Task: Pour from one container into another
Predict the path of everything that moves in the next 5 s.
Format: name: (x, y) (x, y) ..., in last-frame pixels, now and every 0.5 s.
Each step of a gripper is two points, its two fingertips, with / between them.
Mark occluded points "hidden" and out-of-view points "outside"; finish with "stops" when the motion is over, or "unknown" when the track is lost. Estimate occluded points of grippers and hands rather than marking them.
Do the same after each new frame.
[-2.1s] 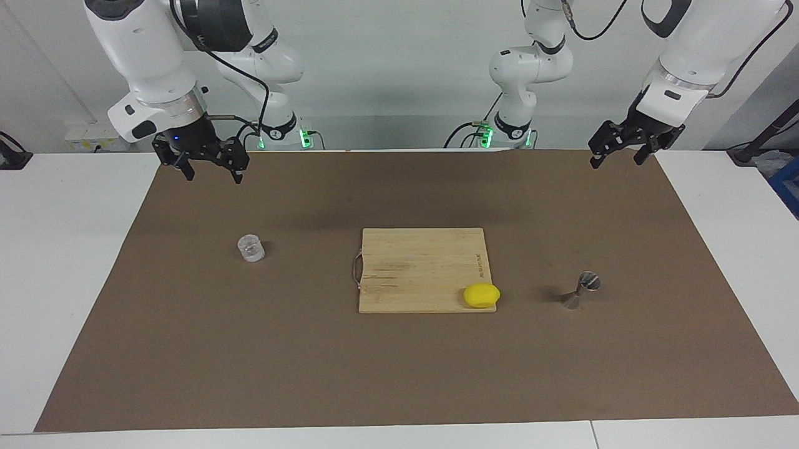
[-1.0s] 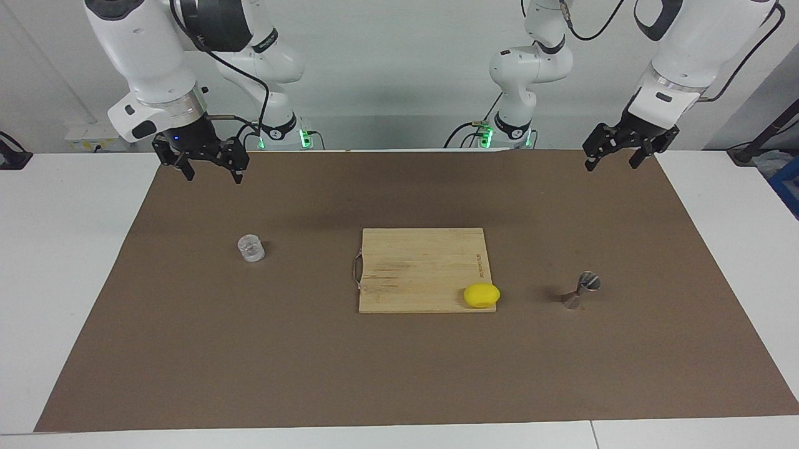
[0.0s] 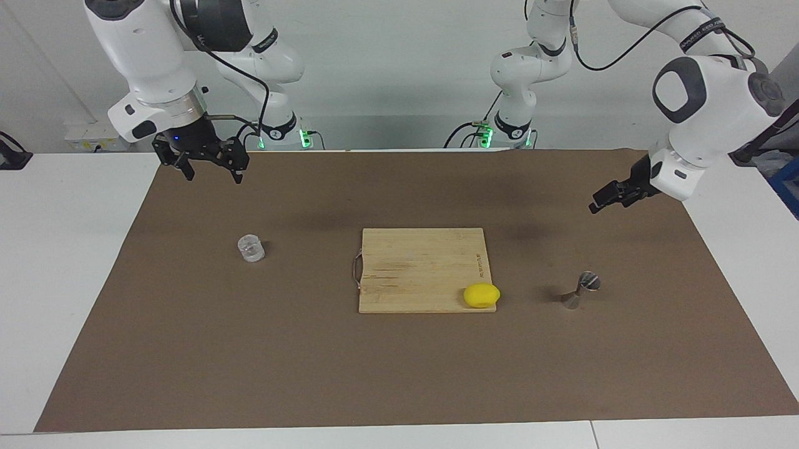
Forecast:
metal jigger: (581, 291) (581, 291) (581, 291) (581, 291) (581, 291) (581, 291) (581, 291) (581, 291) (580, 291) (559, 288) (507, 283)
robot's left gripper: (595, 210)/(624, 204) (609, 225)/(617, 208) (622, 247)/(608, 219) (637, 265)/(609, 236) (626, 284)/(594, 257) (616, 288)/(585, 260) (610, 294)/(578, 267) (607, 294)/(578, 271) (598, 292)/(581, 277) (577, 288)/(562, 272) (521, 280)/(509, 262)

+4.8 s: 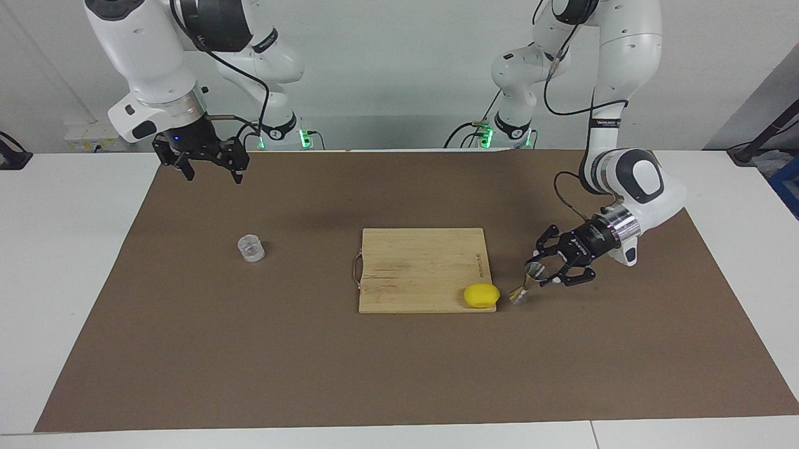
metal jigger: (527, 284) (477, 279) (436, 270) (396, 262) (390, 266) stops
robot's left gripper: (542, 284)/(529, 267) (492, 283)/(479, 265) (447, 270)/(437, 252) (401, 263)/(394, 246) (393, 269)/(386, 251) (394, 274)/(386, 256) (392, 274)/(385, 257) (395, 278)/(385, 255) (396, 278)/(383, 246) (395, 265)/(383, 231) (433, 265)/(422, 235)

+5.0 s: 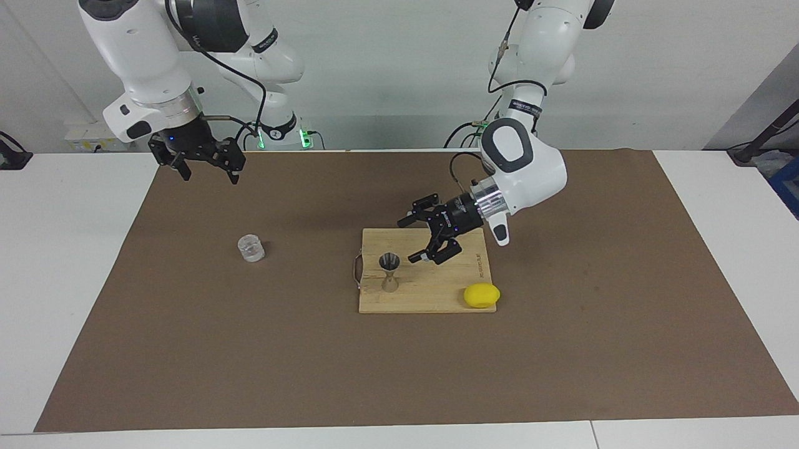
robot's left gripper: (435, 266)/(424, 236) (500, 278)/(494, 255) (554, 284)/(562, 262) (564, 260)/(590, 244) (578, 228)/(619, 226) (595, 172)/(639, 174) (607, 170)/(650, 171) (609, 174)/(651, 176) (607, 170)/(650, 172) (598, 168)/(642, 172) (599, 167)/(643, 170)
robot's right gripper: (185, 177)/(230, 181) (178, 187)/(218, 197) (195, 209)/(216, 232) (210, 224)/(221, 252) (211, 229)/(217, 258) (220, 242)/(218, 272) (226, 247)/(220, 277) (229, 245)/(224, 275) (238, 238)/(235, 267) (244, 235)/(241, 263) (247, 234)/(246, 261)

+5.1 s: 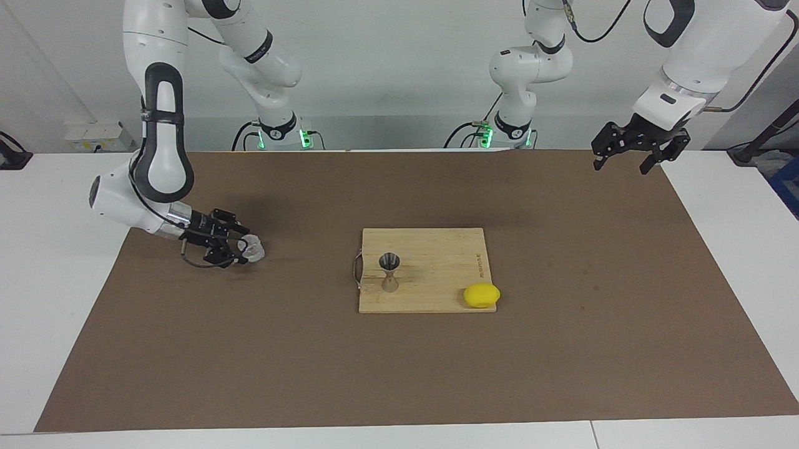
small clear glass: (251, 248) (251, 248) (250, 249) (253, 248) (279, 251) (316, 256) (344, 260) (360, 261) stops
robot's right gripper: (247, 234)/(246, 261) (251, 238)/(249, 261) (252, 243)/(250, 258) (249, 241)/(245, 257) (283, 245)/(278, 263) (325, 250)/(321, 267) (355, 254)/(353, 272) (363, 251)/(365, 268) (357, 253)/(360, 270) (362, 253)/(366, 270) (363, 256)/(367, 272)

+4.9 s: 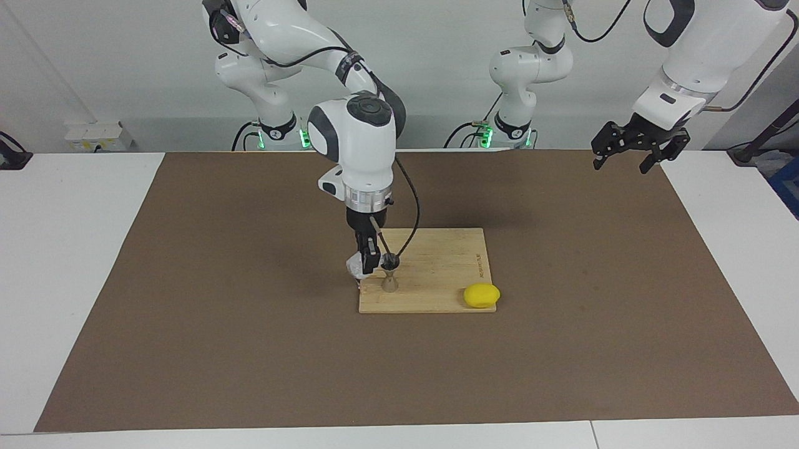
small clear glass: (362, 264) (367, 262) (366, 261) (362, 262) (350, 263) (321, 264) (280, 256) (255, 252) (248, 252) stops
robot's right gripper: (362, 256)/(367, 272) (369, 254)/(375, 270) (367, 254)/(373, 269) (364, 253)/(367, 270) (349, 255)/(348, 274) (318, 258)/(317, 277) (278, 249)/(276, 267) (257, 244)/(255, 260) (249, 246)/(247, 262) (245, 236)/(239, 266) (218, 218)/(214, 246)

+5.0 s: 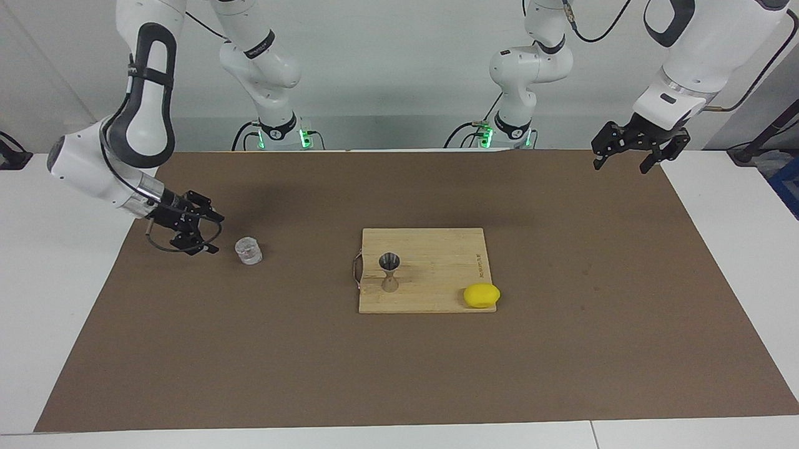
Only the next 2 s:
robot's right gripper: (217, 217)/(214, 245) (225, 209)/(246, 227) (232, 203)/(269, 210) (196, 179)/(240, 186) (199, 169)/(244, 174)

